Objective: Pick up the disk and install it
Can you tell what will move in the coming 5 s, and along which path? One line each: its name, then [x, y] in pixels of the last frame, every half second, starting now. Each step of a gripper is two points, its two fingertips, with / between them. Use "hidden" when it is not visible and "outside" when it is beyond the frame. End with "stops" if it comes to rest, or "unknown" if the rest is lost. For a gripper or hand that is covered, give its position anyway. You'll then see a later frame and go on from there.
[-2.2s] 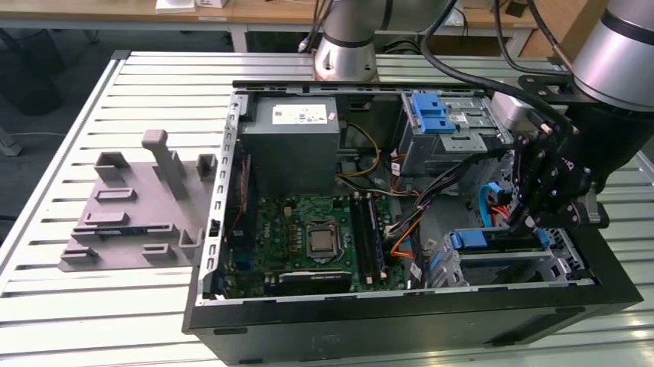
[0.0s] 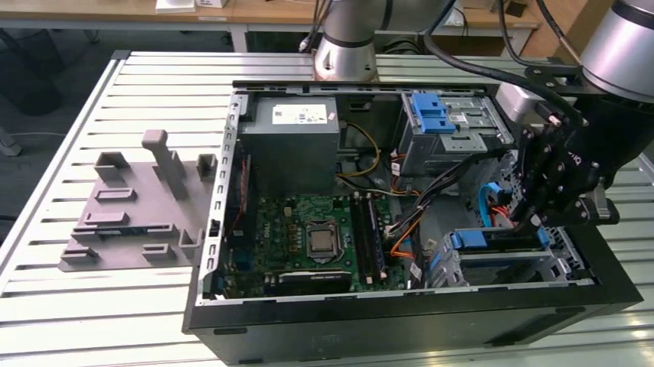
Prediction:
gripper: [521, 220]/[527, 230] [524, 224]/[525, 225] [524, 224]/[525, 224] [525, 224]/[525, 224] [524, 224]/[524, 224] [520, 224]/[521, 225] [521, 222]/[521, 223] [525, 218]/[525, 218] [512, 218]/[512, 219] [512, 215]/[512, 216] [515, 208]/[516, 208]

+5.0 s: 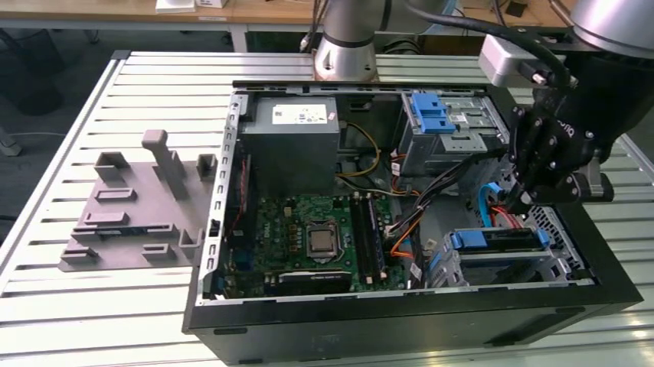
gripper: [515, 208]/[516, 208] [512, 207]/[512, 207] [512, 204]/[512, 204] [513, 199]/[513, 199] [509, 192]/[509, 192] [508, 190]/[508, 190] [506, 189]/[506, 190] [503, 186]/[506, 192] [500, 186]/[505, 197] [498, 189]/[503, 199] [498, 192]/[501, 199]

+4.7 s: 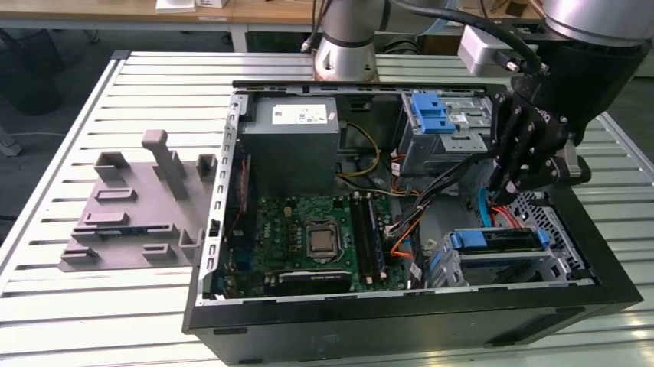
gripper: [497, 190]/[503, 200] [498, 194]/[500, 198] [494, 189]/[496, 193] [495, 190]/[497, 194] [496, 201]/[498, 205] [495, 207]/[497, 212] [496, 212]/[498, 216] [497, 220]/[500, 225] stops

